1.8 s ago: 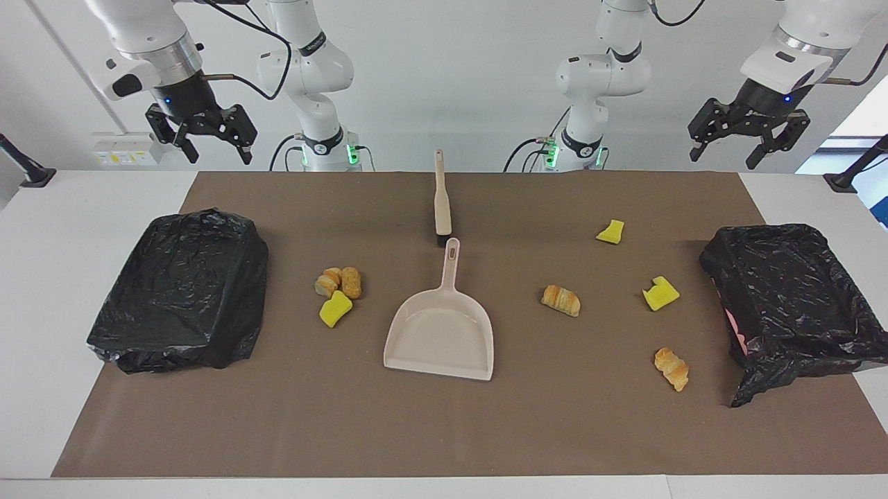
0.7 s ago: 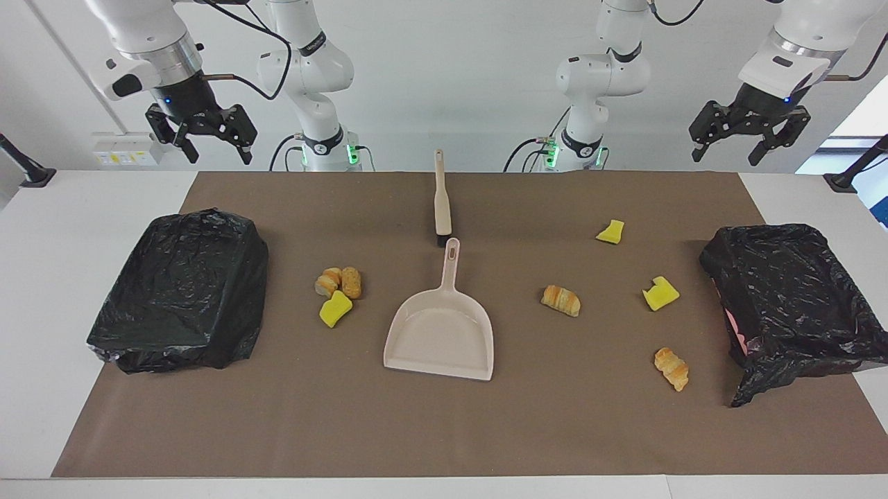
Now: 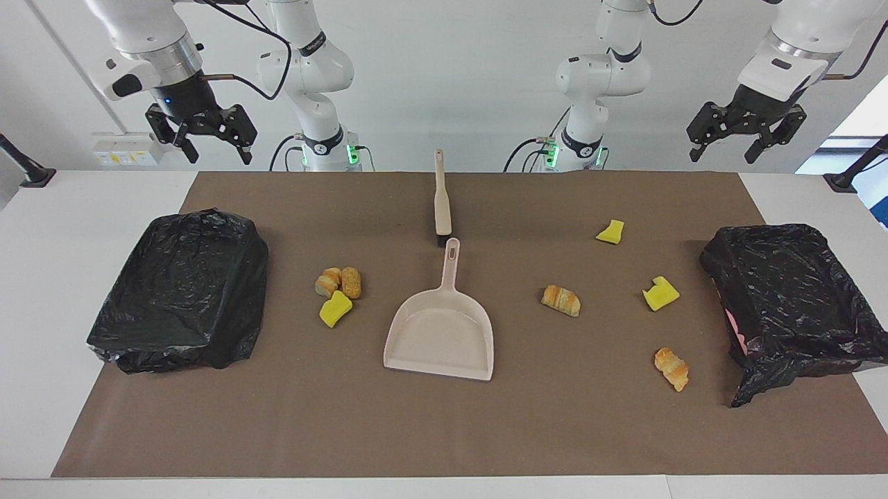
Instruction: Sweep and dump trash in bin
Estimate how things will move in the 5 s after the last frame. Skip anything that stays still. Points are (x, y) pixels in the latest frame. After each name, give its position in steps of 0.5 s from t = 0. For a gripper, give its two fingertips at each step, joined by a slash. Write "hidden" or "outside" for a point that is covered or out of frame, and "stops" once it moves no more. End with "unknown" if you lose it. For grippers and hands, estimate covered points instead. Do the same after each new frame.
robot's left gripper: (697, 157)/(749, 159) (702, 157)/(753, 158) (691, 157)/(742, 159) (670, 155)/(721, 158) (608, 152)/(656, 155) (519, 168)/(561, 167) (467, 166)/(504, 166) (433, 162)/(466, 162) (426, 174)/(458, 174) stops
robot's right gripper: (197, 160)/(247, 161) (197, 160)/(247, 161) (197, 160)/(247, 161) (200, 159)/(250, 160) (207, 165)/(256, 165) (258, 200)/(306, 201) (346, 241)/(389, 245) (399, 255)/(438, 259) (434, 262)/(472, 267) (438, 265)/(474, 270) (439, 268)/(466, 272)

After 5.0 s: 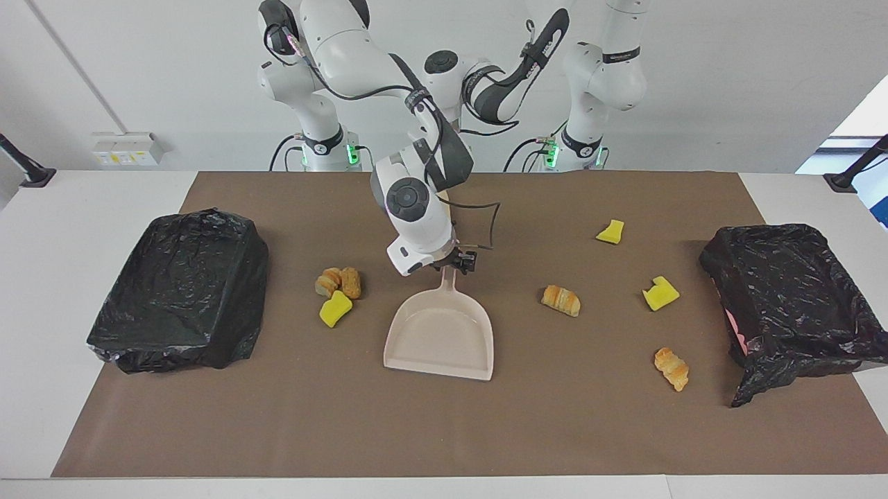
beige dustpan: (441, 327) (444, 329) (421, 323) (414, 303) (440, 281) (460, 268) (468, 266) stops
beige hand brush: (441, 202) (444, 202) (465, 208) (515, 233) (589, 280) (669, 330) (701, 350) (712, 354) (681, 348) (616, 325) (548, 296)
striped croissant piece: (561, 299) (561, 299) (561, 299) (561, 299) (561, 299) (561, 299) (561, 299) (561, 299) (561, 299) (549, 291) (529, 272)
golden croissant piece: (672, 367) (672, 367) (672, 367) (672, 367) (672, 367) (672, 367) (672, 367) (672, 367) (657, 361) (598, 334) (530, 305)
robot's left gripper: (432, 178)/(454, 178) (440, 178)/(448, 178) (451, 178)/(460, 178) (493, 201)/(502, 199) (564, 244)/(574, 241) (652, 286)/(663, 284) (688, 303)/(700, 303) (700, 313)/(712, 313) (674, 306)/(686, 307) (615, 286)/(625, 288) (553, 258)/(562, 261)
robot's right gripper: (440, 268)/(464, 272) (442, 273)/(455, 273) (387, 264)/(399, 259) (351, 268)/(361, 258) (371, 262)/(377, 250) (402, 248)/(407, 237) (414, 249)/(418, 238) stops

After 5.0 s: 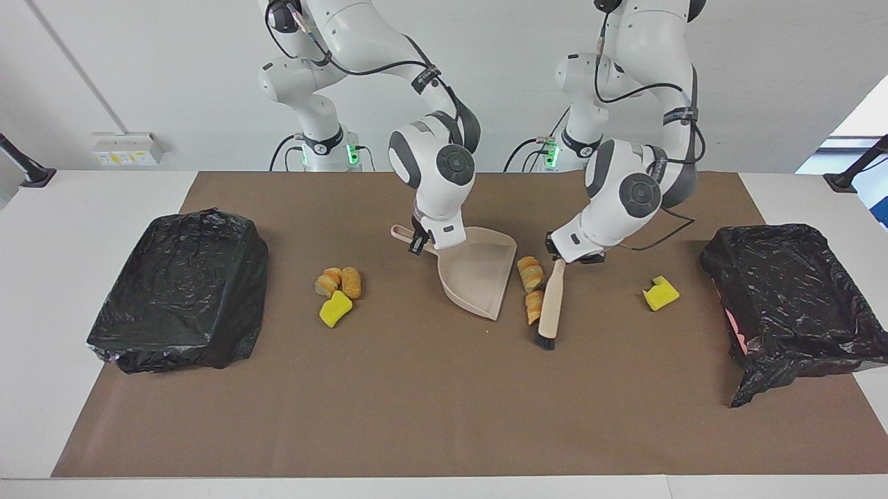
beige hand brush: (551, 298) (518, 272) (567, 258) (658, 266) (705, 265) (654, 271) (565, 257) (507, 236) (523, 222) (572, 206) (613, 199)
striped croissant piece: (530, 273) (521, 262) (526, 267) (526, 268) (526, 268) (526, 268) (517, 262) (484, 251) (477, 247) (476, 242) (475, 239)
golden croissant piece: (534, 306) (475, 287) (466, 286) (465, 283) (463, 281) (463, 281) (463, 281) (460, 280) (462, 283) (466, 279) (468, 275)
yellow sponge chunk: (660, 292) (660, 292) (660, 292) (660, 292) (659, 293) (629, 294) (544, 286) (484, 274) (481, 270) (482, 264) (483, 259)
robot's left gripper: (558, 260)/(567, 263) (513, 233)/(522, 236) (558, 216)/(568, 218) (636, 228)/(646, 226) (678, 237)/(686, 234) (638, 241)/(648, 239) (555, 226)/(565, 227) (498, 198)/(508, 200) (514, 186)/(523, 187) (552, 169)/(562, 166) (588, 171)/(595, 165)

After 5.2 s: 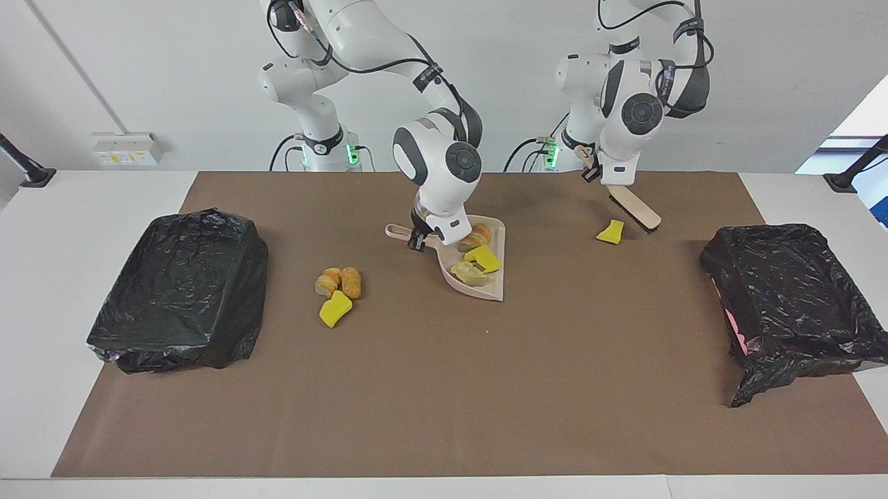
beige dustpan: (466, 255) (466, 255) (465, 258) (465, 258) (464, 258) (455, 260) (442, 261) (371, 262) (256, 255) (160, 240) (110, 269)
beige hand brush: (627, 198) (618, 213) (583, 232) (526, 236) (507, 241) (521, 240) (531, 239) (505, 217) (478, 197) stops
striped croissant piece: (475, 237) (475, 237) (475, 240) (474, 240) (462, 243) (454, 243) (444, 243) (379, 241) (273, 234) (181, 220) (125, 251)
golden croissant piece: (469, 273) (469, 273) (466, 276) (466, 276) (465, 276) (452, 278) (437, 279) (356, 279) (231, 272) (132, 256) (88, 287)
yellow sponge chunk: (483, 258) (483, 258) (481, 261) (481, 261) (479, 262) (469, 264) (456, 265) (383, 266) (267, 260) (171, 243) (123, 271)
small yellow sponge wedge: (610, 231) (604, 236) (563, 242) (509, 240) (486, 239) (486, 240) (480, 240) (417, 243) (311, 238) (214, 221) (165, 249)
robot's left gripper: (594, 176)/(601, 170) (591, 187)/(599, 183) (565, 204)/(574, 203) (515, 206)/(523, 206) (494, 209)/(503, 210) (509, 209)/(518, 208) (514, 206)/(523, 205) (492, 190)/(501, 189) (464, 167)/(473, 166) stops
robot's right gripper: (412, 245)/(415, 235) (412, 245)/(415, 235) (411, 244)/(414, 234) (410, 244)/(414, 233) (410, 244)/(414, 233) (410, 243)/(414, 232) (385, 237)/(391, 226) (326, 227)/(335, 217) (201, 213)/(214, 203) (112, 200)/(127, 190) (34, 239)/(49, 228)

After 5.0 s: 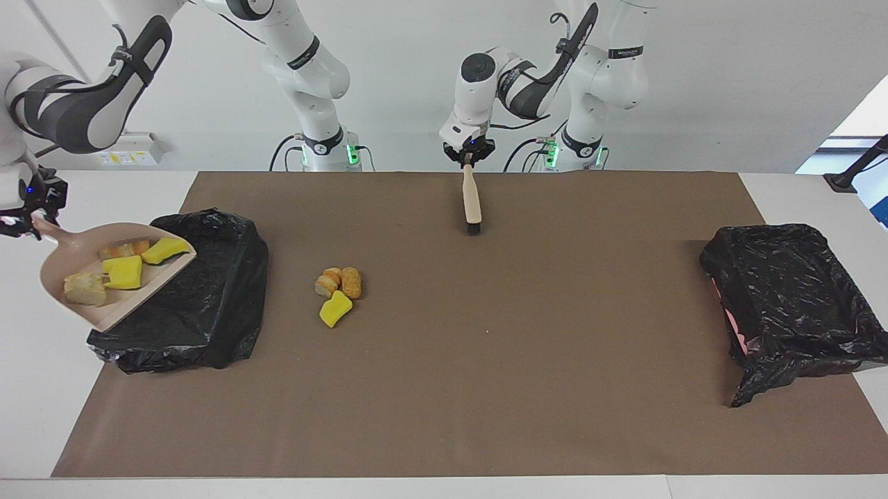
beige dustpan: (110, 269) (115, 267) (117, 267) (111, 270) (112, 272) (111, 269) (87, 266) (80, 260) (141, 249) (210, 239) (294, 257)
striped croissant piece: (125, 251) (124, 249) (122, 250) (120, 251) (120, 253) (118, 247) (154, 258) (170, 267) stops
golden croissant piece: (86, 287) (118, 283) (139, 278) (153, 277) (197, 273) (213, 272) (211, 272) (211, 272) hidden hidden (211, 272)
yellow sponge chunk: (122, 272) (138, 262) (148, 258) (159, 257) (191, 252) (200, 246) (200, 245) (201, 245) hidden hidden (201, 245)
robot's left gripper: (461, 167)/(469, 166) (460, 169)/(469, 169) (460, 176)/(480, 175) (469, 196)/(502, 196) (508, 217)/(548, 219) (599, 185)/(650, 189) (656, 156)/(710, 158) (672, 152)/(725, 154) (675, 151)/(728, 153) (693, 149)/(745, 150) (692, 148)/(744, 150)
robot's right gripper: (39, 235)/(54, 225) (28, 250)/(38, 238) (13, 263)/(17, 250) (14, 273)/(14, 259) (11, 279)/(9, 265) (10, 268)/(8, 254) outside outside (8, 228)/(8, 214) (120, 212)/(127, 200) (235, 205)/(249, 197)

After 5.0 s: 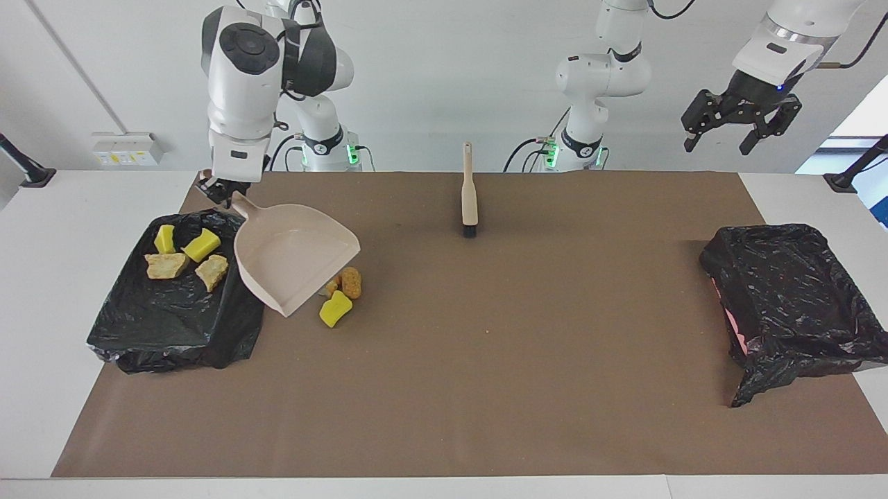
beige dustpan: (289, 254) (355, 292) (419, 329) (479, 348) (490, 348) (486, 354) stops
robot's left gripper: (692, 148)/(744, 150) (694, 147)/(746, 149) (691, 146)/(743, 149) (690, 145)/(742, 148) (691, 145)/(743, 148) (691, 145)/(743, 148) (689, 145)/(741, 147) (677, 158)/(730, 162) (613, 214)/(665, 221) (539, 254)/(586, 261) (481, 282)/(522, 285)
robot's right gripper: (228, 205)/(241, 197) (337, 226)/(352, 224) (424, 267)/(439, 268) (477, 282)/(491, 282) (480, 288)/(494, 288) (479, 294)/(492, 294) (469, 285)/(505, 285) (452, 255)/(493, 254) (449, 185)/(487, 183) (446, 155)/(480, 155) (453, 171)/(485, 173)

